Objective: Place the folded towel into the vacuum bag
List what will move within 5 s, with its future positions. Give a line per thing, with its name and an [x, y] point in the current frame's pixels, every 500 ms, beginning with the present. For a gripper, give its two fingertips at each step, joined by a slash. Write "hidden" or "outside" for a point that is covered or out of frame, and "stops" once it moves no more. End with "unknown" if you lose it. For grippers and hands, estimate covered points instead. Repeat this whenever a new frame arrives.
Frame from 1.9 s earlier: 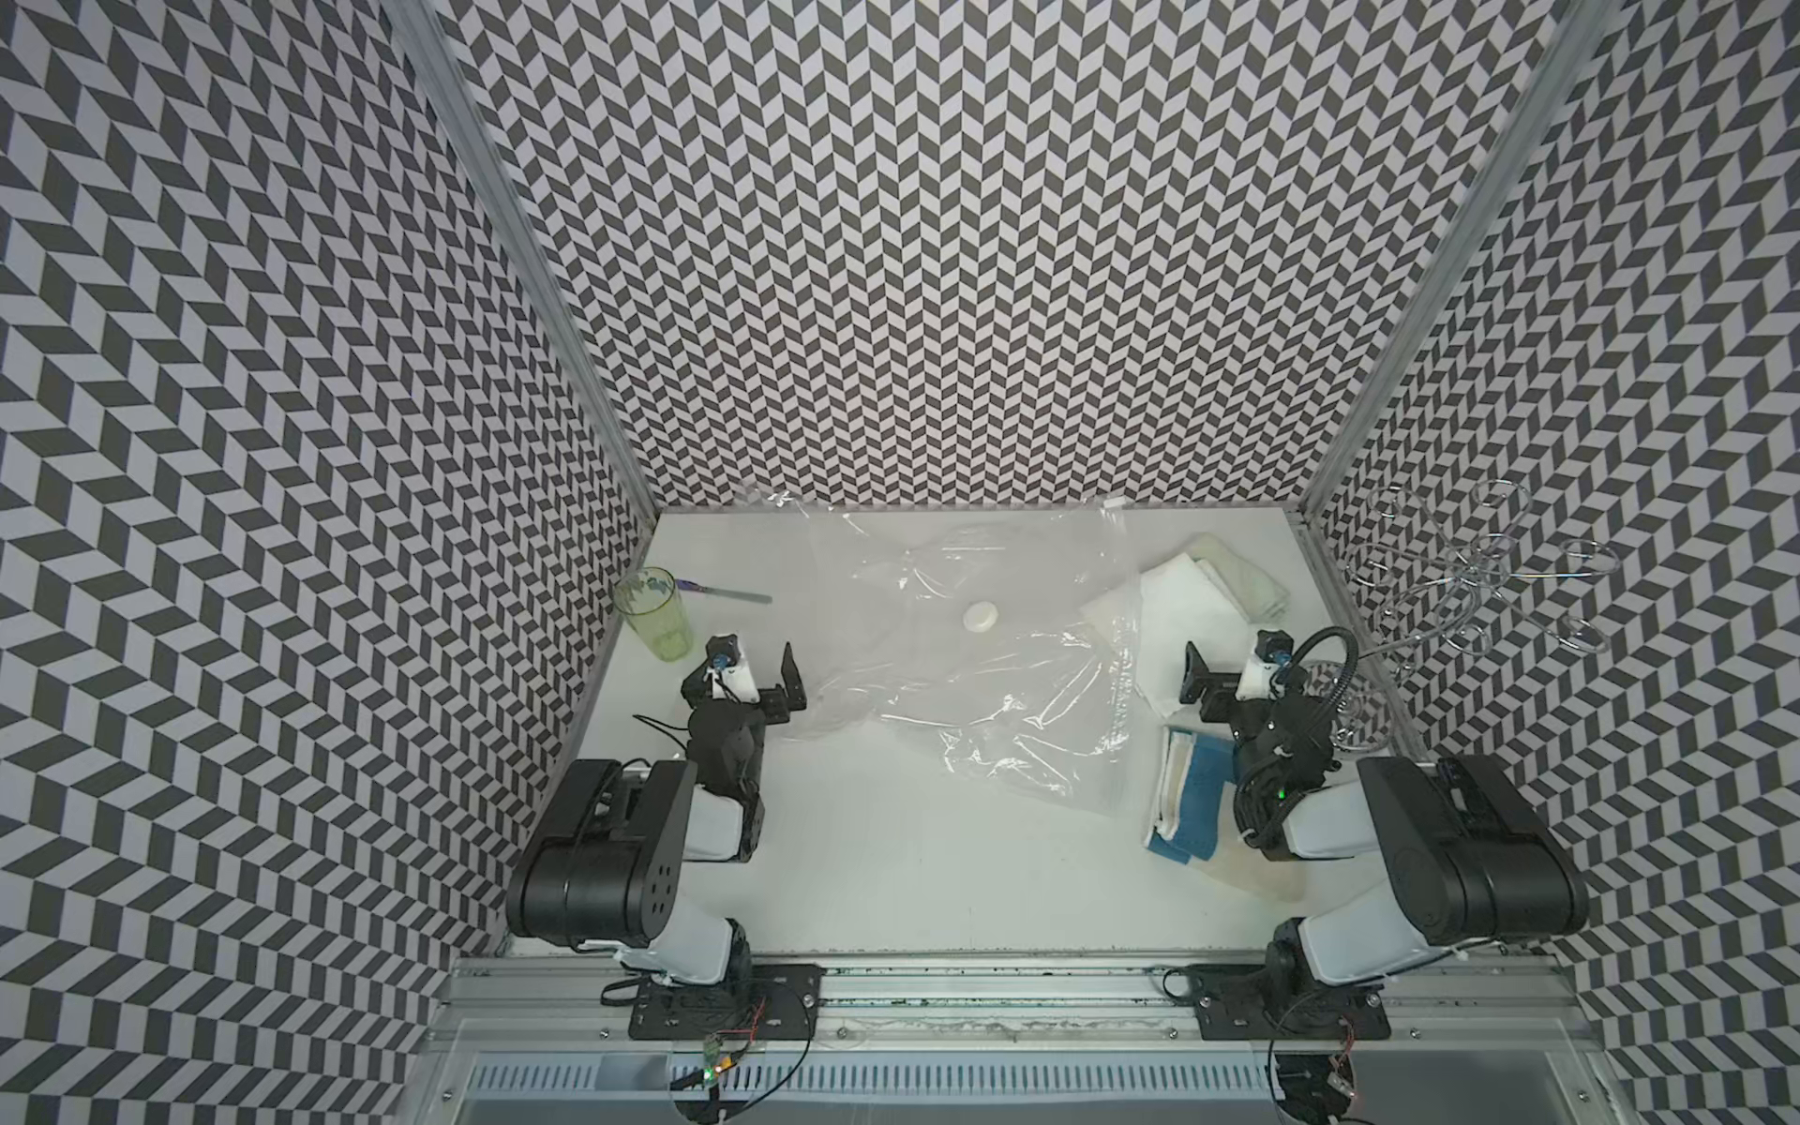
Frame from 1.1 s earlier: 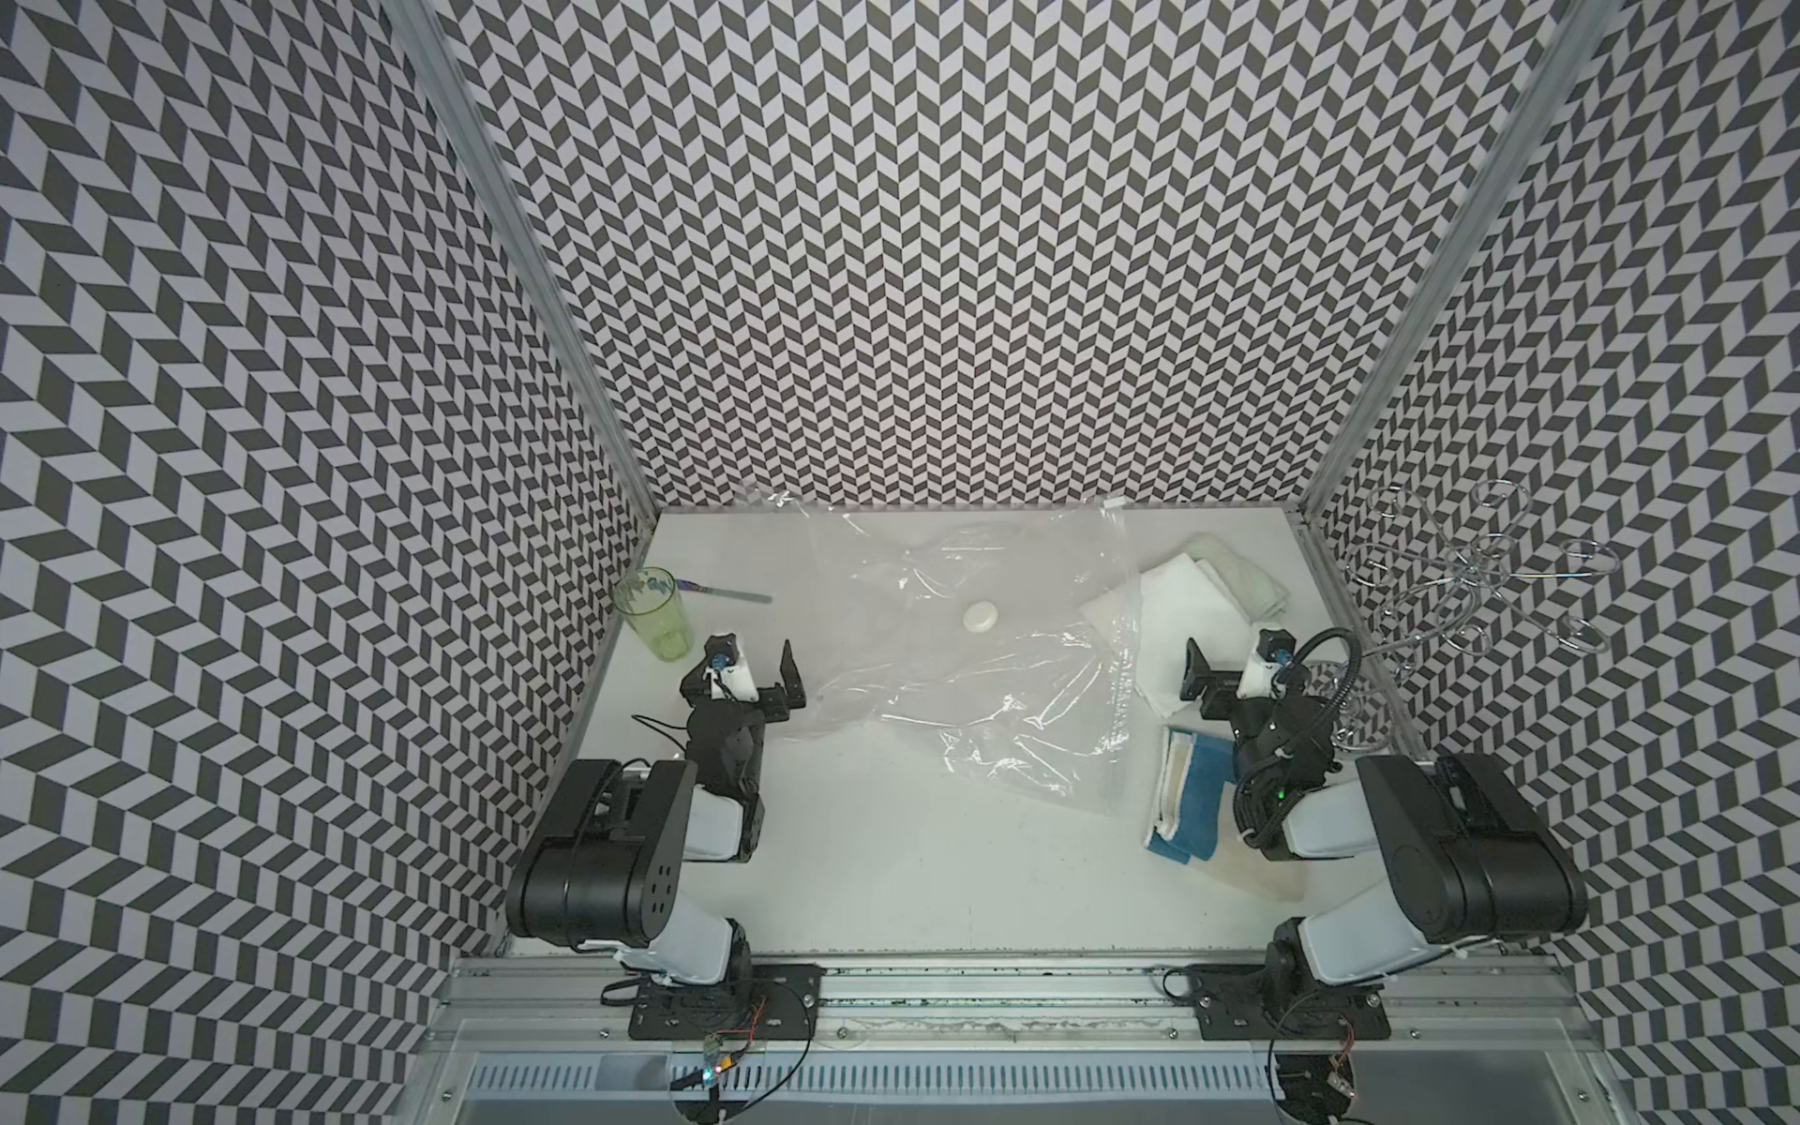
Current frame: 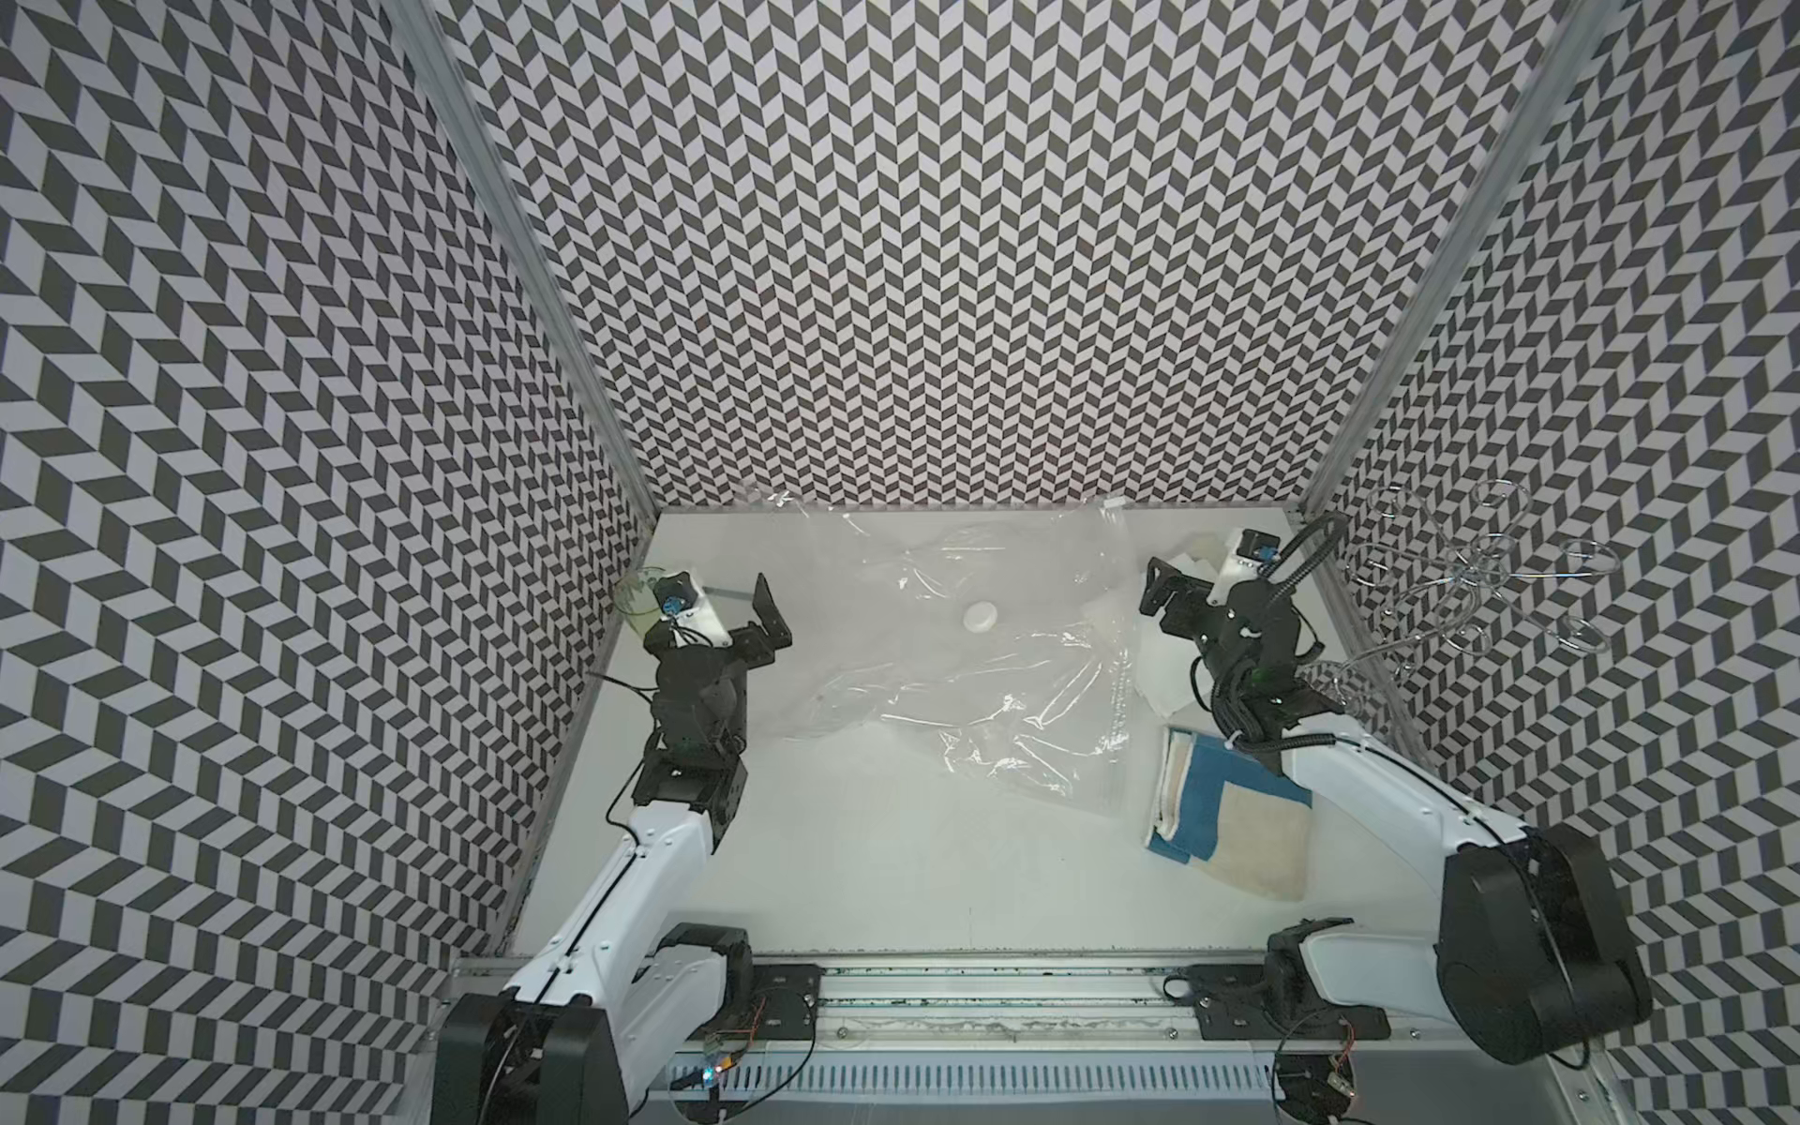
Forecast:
robot's left gripper: [683, 600]/[759, 578] [757, 572]/[813, 559] [830, 654]/[887, 642] [827, 734]/[882, 703] [843, 738]/[891, 703] [874, 687]/[920, 658] [850, 625]/[900, 599] [834, 653]/[886, 626] [821, 680]/[876, 654] [825, 685]/[879, 659] [830, 710]/[884, 683]
robot's right gripper: [1156, 561]/[1220, 580] [1076, 591]/[1132, 602] [1061, 607]/[1118, 619] [1082, 608]/[1145, 624] [1100, 623]/[1124, 629] [1125, 622]/[1128, 623] [1013, 738]/[1023, 744] [1006, 735]/[1048, 753] [1044, 639]/[1107, 637] [1078, 626]/[1147, 618] [1007, 684]/[1047, 675]

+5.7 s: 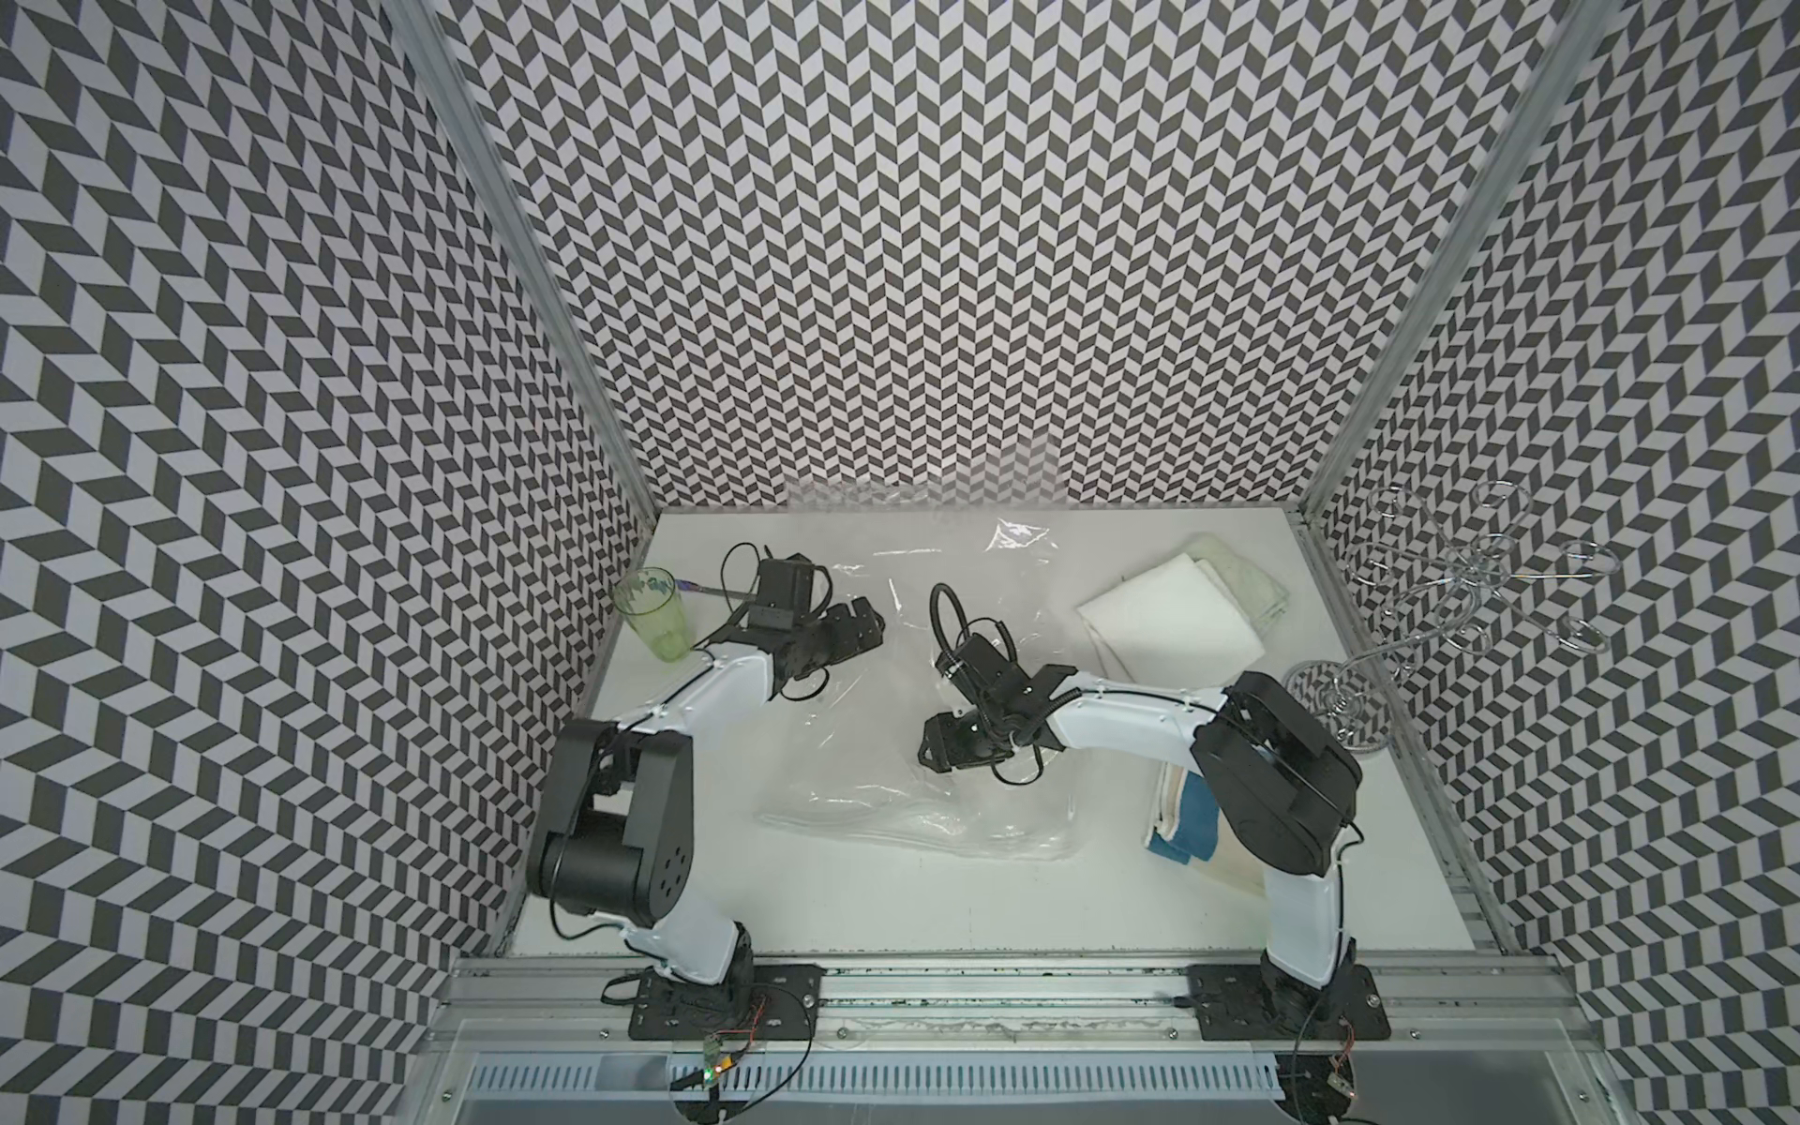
blue and beige folded towel: [1232, 810] [1232, 810] [1232, 810] [1232, 810] [1232, 810] [1221, 803] [1204, 791] [1190, 782] [1189, 782] [1185, 783] [1173, 784]
robot's left gripper: [828, 646]/[880, 622] [847, 663]/[897, 643] [873, 706]/[921, 686] [871, 660]/[922, 642] [953, 655]/[1005, 647] [929, 716]/[979, 703] [920, 714]/[971, 700] [926, 676]/[978, 665] [969, 666]/[1022, 662] stops
robot's right gripper: [923, 754]/[955, 749] [973, 696]/[1014, 690] [1012, 701]/[1029, 701] [972, 687]/[1003, 684] [1139, 689]/[1199, 711] [1241, 739]/[1304, 791] [1212, 733]/[1262, 778] [1195, 668]/[1252, 713] [1209, 741]/[1271, 787] [1208, 750]/[1251, 784] [1189, 750]/[1239, 791]

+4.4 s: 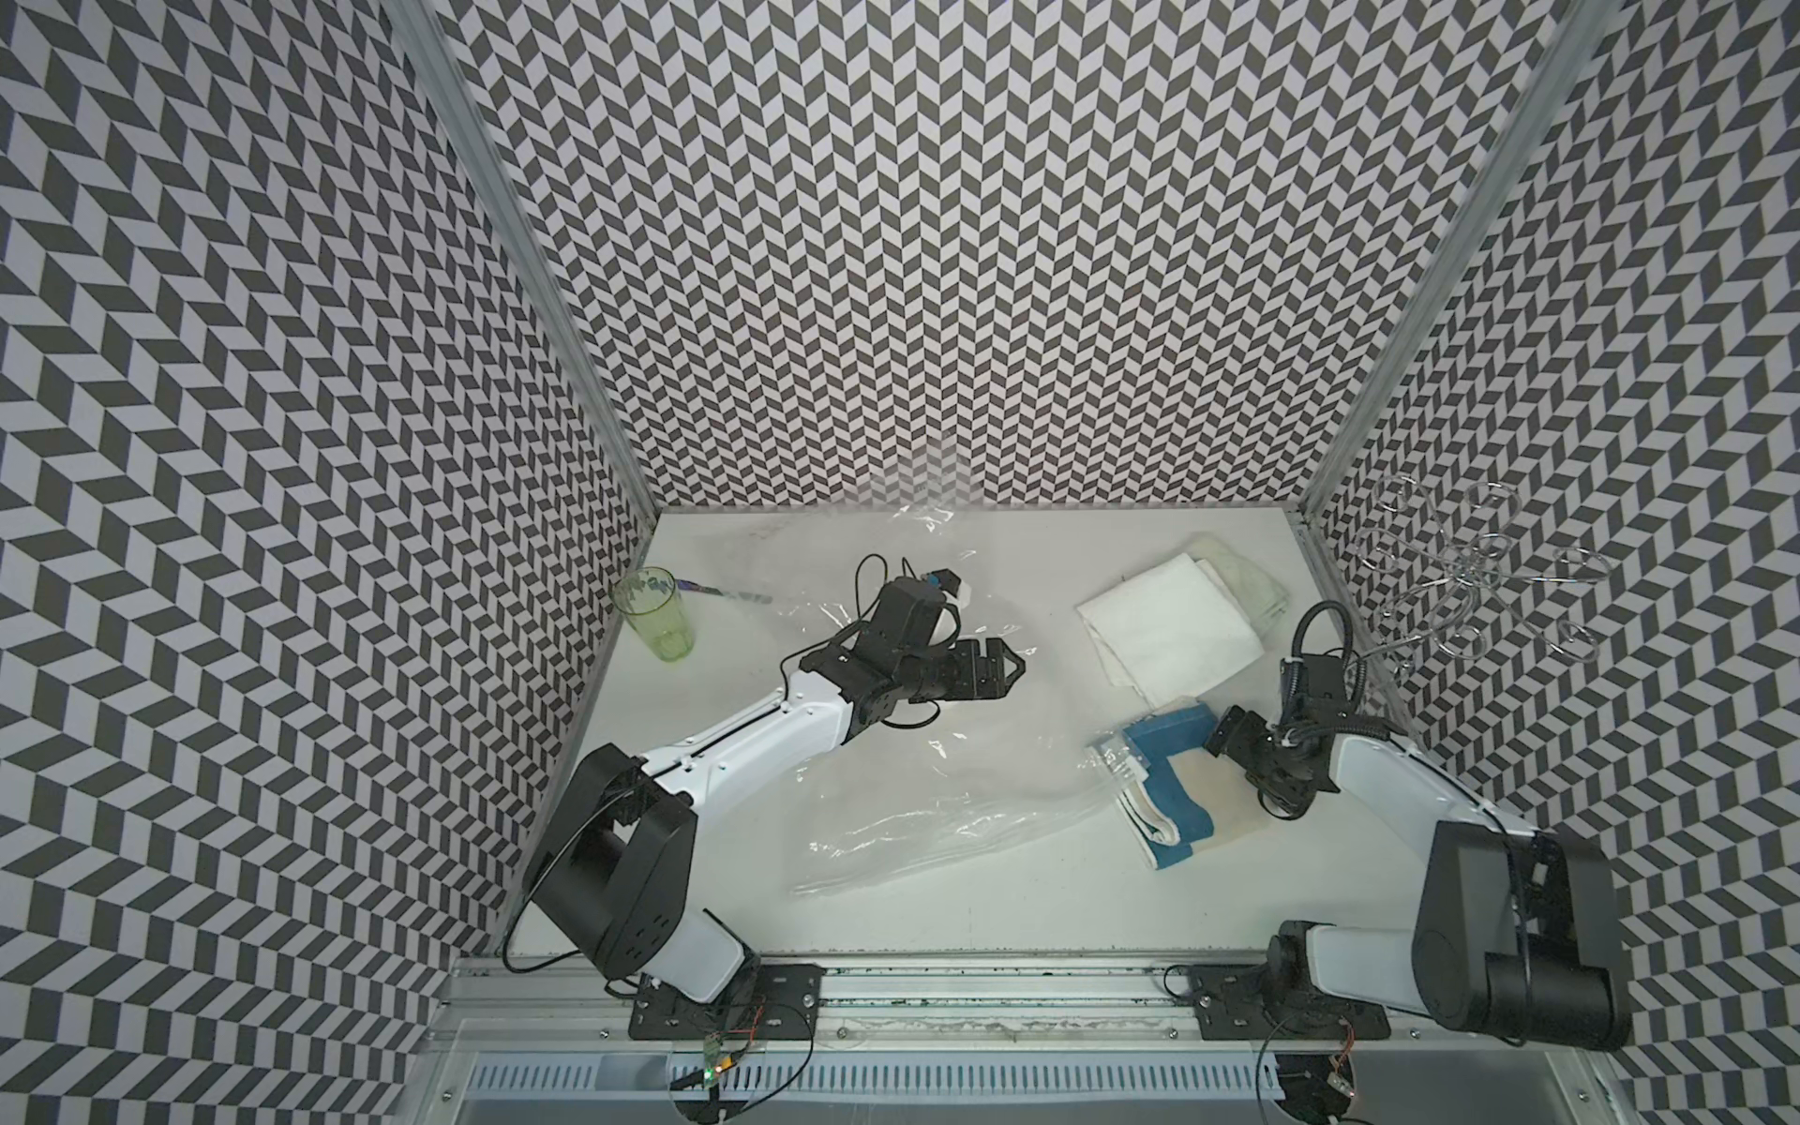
blue and beige folded towel: [1187, 782] [1176, 784] [1169, 767] [1170, 716] [1086, 752] [1037, 773] [1039, 773] [1043, 772] [1046, 767] [1043, 760] [1034, 755]
robot's left gripper: [969, 670]/[1023, 667] [975, 660]/[1029, 657] [976, 658]/[1030, 657] [975, 716]/[1021, 714] [922, 681]/[965, 673] [994, 696]/[1027, 695] [1022, 748]/[1040, 746] [967, 782]/[1005, 773] [1011, 737]/[1013, 737] [956, 748]/[981, 744] [1038, 776]/[1042, 776]
robot's right gripper: [1205, 744]/[1257, 783] [1195, 749]/[1246, 794] [1197, 764]/[1206, 769] [1183, 639]/[1192, 643] [1049, 710]/[1054, 714] [1049, 743]/[1087, 761] [1064, 784]/[1106, 797] [1064, 779]/[1099, 795] [1067, 789]/[1100, 804] [1073, 747]/[1118, 761] [1060, 772]/[1068, 777]

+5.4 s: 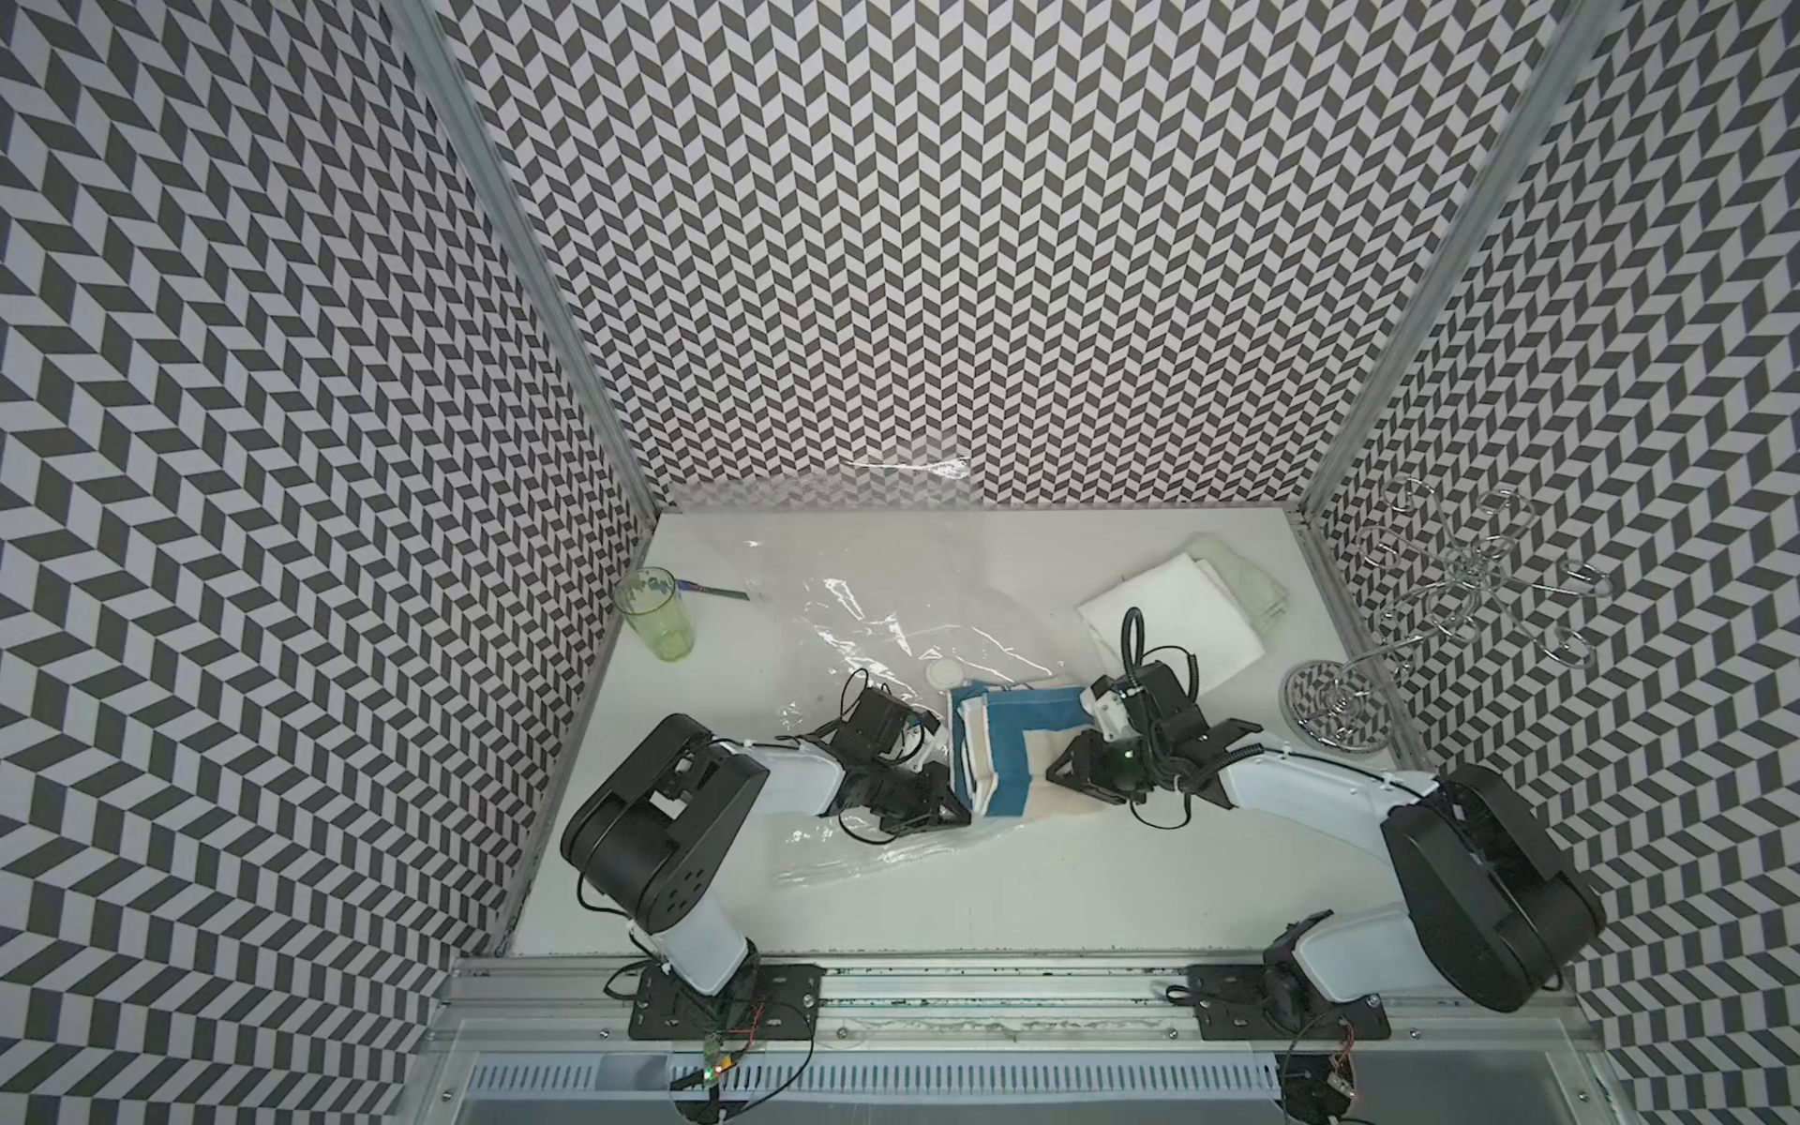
clear plastic vacuum bag: [900, 672] [900, 672] [900, 672] [890, 674] [877, 677] [872, 678] [874, 678] [866, 674] [857, 672] stops
blue and beige folded towel: [1027, 751] [1029, 748] [1032, 748] [1026, 745] [1018, 741] [1015, 738] [1012, 733] [1000, 730] [988, 728] [978, 730] [968, 731]
robot's left gripper: [967, 822]/[969, 822] [1007, 726]/[1015, 725] [1036, 758]/[1041, 757] [1025, 761]/[1028, 760] [1007, 750]/[1009, 750] [1012, 735]/[1016, 735] [1006, 754]/[1010, 753] [1005, 752]/[1007, 751] [977, 738]/[983, 737] [966, 754]/[971, 753] [948, 753]/[955, 751]
robot's right gripper: [1049, 774]/[1066, 780] [1077, 736]/[1112, 750] [1067, 756]/[1099, 768] [1031, 736]/[1042, 736] [991, 748]/[1001, 751] [1048, 726]/[1087, 734] [1045, 736]/[1060, 737] [989, 736]/[997, 736] [991, 728]/[997, 729] [990, 729]/[998, 729] [956, 741]/[966, 741]

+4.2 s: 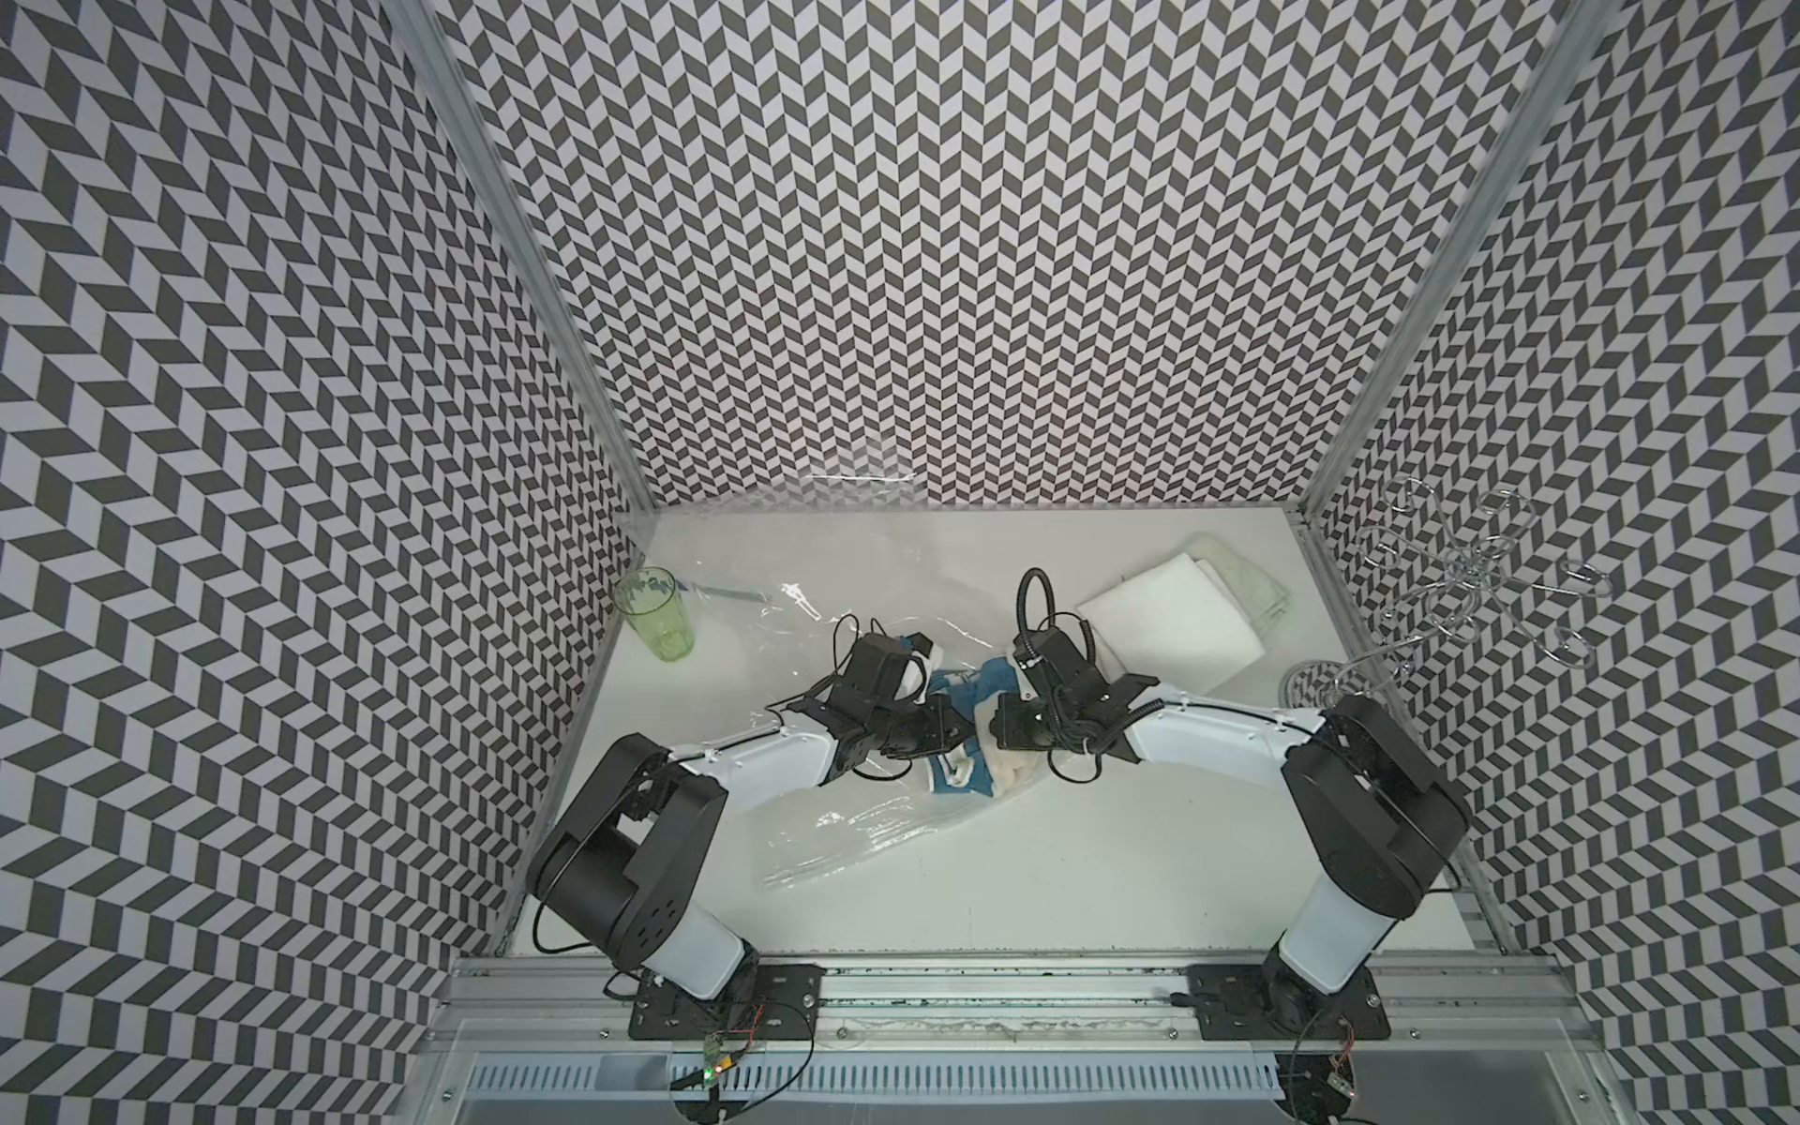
clear plastic vacuum bag: [855, 672] [849, 670] [844, 668] [838, 667] [831, 664] [827, 664] [825, 662] [850, 662] [906, 664] stops
blue and beige folded towel: [984, 728] [974, 730] [964, 732] [953, 734] [942, 734] [933, 734] [928, 732] [957, 727] [1024, 717] [1074, 715] [1125, 712]
robot's left gripper: [969, 732]/[974, 730] [970, 753]/[975, 752] [933, 740]/[944, 736] [934, 760]/[941, 757] [907, 740]/[913, 737] [899, 767]/[900, 766] [890, 764]/[891, 764] [876, 728]/[892, 722] [908, 744]/[933, 740] [1005, 774]/[1053, 822] [983, 769]/[1016, 822]
robot's right gripper: [992, 728]/[998, 728] [966, 736]/[976, 735] [955, 737]/[968, 737] [921, 738]/[966, 732] [916, 747]/[972, 735] [903, 749]/[964, 735] [894, 758]/[952, 738] [956, 738]/[982, 731] [1030, 723]/[1053, 716] [1128, 694]/[1150, 696] [1138, 721]/[1159, 724]

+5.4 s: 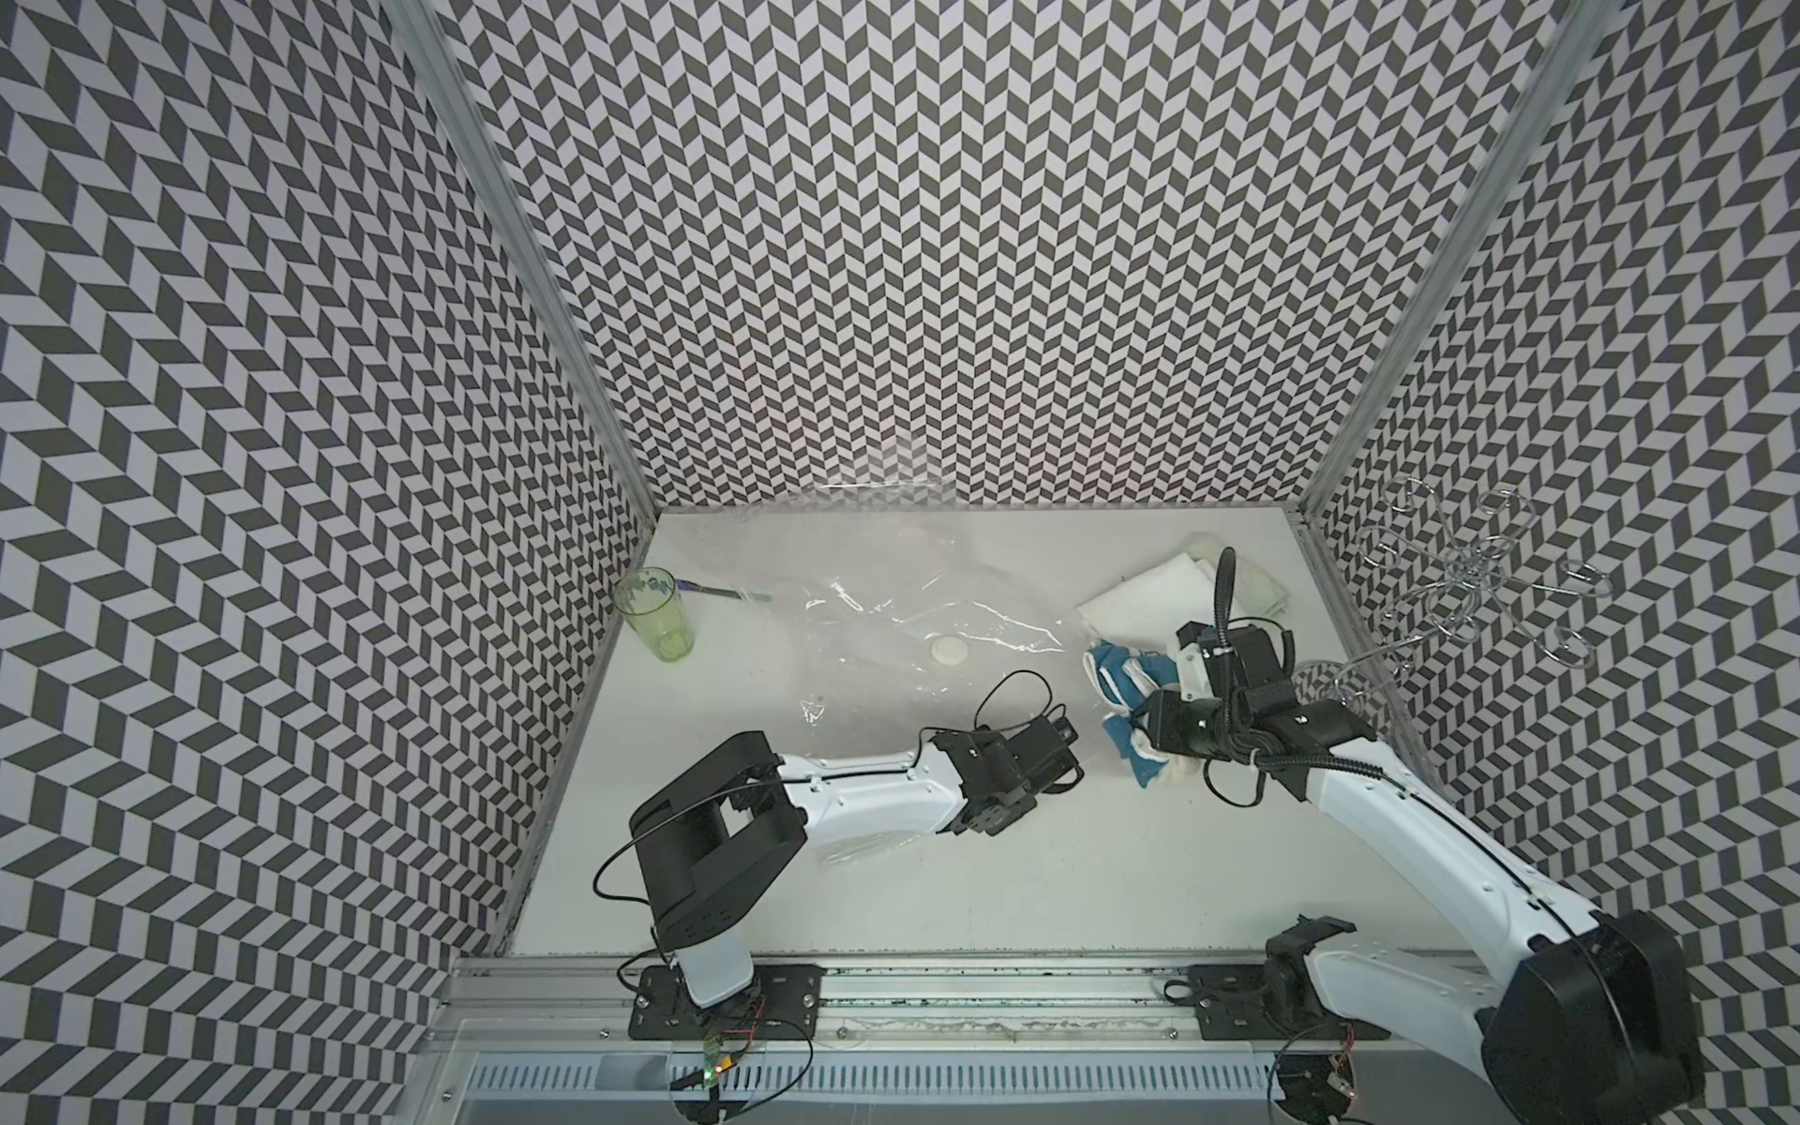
clear plastic vacuum bag: [900, 661] [890, 642] [886, 624] [919, 622] [922, 636] [925, 644] [914, 644] [903, 644] [911, 664] [931, 675] [934, 675]
blue and beige folded towel: [1139, 709] [1110, 734] [1049, 787] [1042, 780] [1035, 765] [1015, 771] [1010, 768] [984, 779] [1007, 787] stops
robot's left gripper: [975, 745]/[1003, 789] [985, 730]/[986, 732] [1002, 677]/[1004, 678] [1021, 631]/[1022, 632] [1031, 664]/[1032, 665] [1057, 674]/[1058, 675] [1050, 671]/[1051, 673] [1037, 668]/[1038, 668] [1057, 724]/[1058, 724] [1072, 737]/[1073, 737] [1078, 739]/[1079, 740]
robot's right gripper: [1131, 719]/[1152, 723] [1128, 723]/[1148, 725] [1028, 796]/[1044, 784] [1017, 788]/[1035, 783] [1011, 769]/[1028, 764] [980, 758]/[996, 754] [991, 762]/[1008, 756] [968, 785]/[1016, 764] [1007, 762]/[1059, 760] [1044, 789]/[1081, 804] [1048, 800]/[1076, 820]

